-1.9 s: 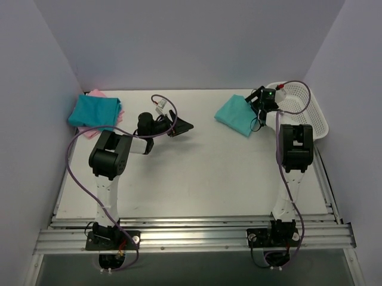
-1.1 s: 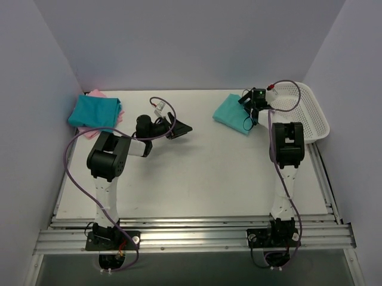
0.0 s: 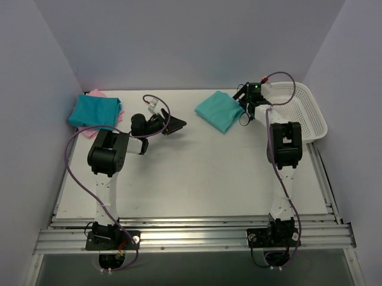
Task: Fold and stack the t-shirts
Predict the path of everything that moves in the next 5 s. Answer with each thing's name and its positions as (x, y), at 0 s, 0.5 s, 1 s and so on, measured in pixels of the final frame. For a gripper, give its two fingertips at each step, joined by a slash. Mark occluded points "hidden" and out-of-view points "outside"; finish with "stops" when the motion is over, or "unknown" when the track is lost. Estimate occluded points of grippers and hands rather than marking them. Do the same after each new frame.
light teal folded t-shirt: (220, 111) (220, 111) (220, 111) (220, 111) (220, 111) (220, 111) (220, 111) (224, 109) (208, 104) (175, 99) (138, 99)
robot's left gripper: (182, 126)/(186, 123) (183, 127)/(186, 124) (183, 129)/(187, 125) (182, 130)/(186, 126) (171, 105)/(178, 100) (189, 114)/(200, 107) (196, 126)/(204, 114) (210, 115)/(214, 107) (202, 109)/(202, 109) (158, 94)/(158, 94) (129, 96)/(129, 96)
robot's right gripper: (235, 98)/(246, 107) (233, 86)/(234, 87) (228, 109)/(228, 110) (244, 120)/(245, 120) (248, 119)/(249, 119) (261, 112)/(261, 113) (267, 120)/(268, 120) (270, 124)/(271, 125) (269, 127)/(270, 127) (265, 128)/(266, 129) (261, 130)/(262, 130)

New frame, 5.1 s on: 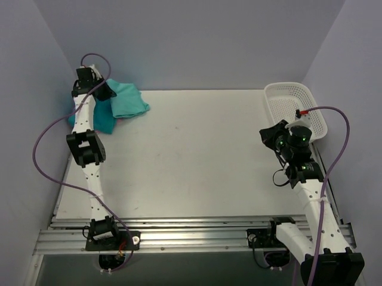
light teal folded t-shirt: (126, 99) (86, 89) (96, 99) (81, 121) (92, 115) (175, 66) (139, 84) (103, 102) (100, 103) stops
robot's left gripper: (115, 95)/(115, 95) (76, 82)/(76, 82) (88, 94)/(88, 94) (58, 122)/(58, 122) (75, 91)/(75, 91) (170, 69)/(170, 69) (85, 94)/(85, 94) (90, 105)/(90, 94) (60, 103)/(67, 86) (116, 97)/(136, 88) (139, 130)/(160, 128)
robot's right gripper: (261, 130)/(262, 131) (259, 131)/(260, 131) (259, 130)/(260, 131) (257, 131)/(258, 131) (252, 132)/(253, 132) (254, 131)/(255, 132) (255, 132)/(256, 132) (254, 132)/(255, 133) (254, 133)/(255, 133) (242, 129)/(260, 138) (230, 132)/(249, 140)

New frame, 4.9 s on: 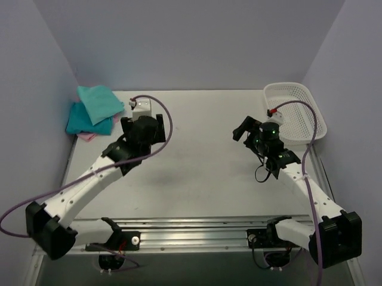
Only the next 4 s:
robot's left gripper: (135, 131)/(156, 129) (129, 113)/(149, 109) (113, 91)/(129, 85) (86, 100)/(100, 91) (78, 117)/(89, 106) (82, 111)/(96, 101) (89, 100)/(108, 87) (102, 137)/(123, 127) (95, 143)/(115, 131)
robot's right gripper: (234, 131)/(252, 139) (218, 135)/(238, 141) (215, 136)/(235, 141) (211, 138)/(231, 142) (210, 140)/(230, 144) (210, 140)/(230, 144) (212, 141)/(232, 145) (210, 140)/(232, 143) (212, 138)/(234, 142)

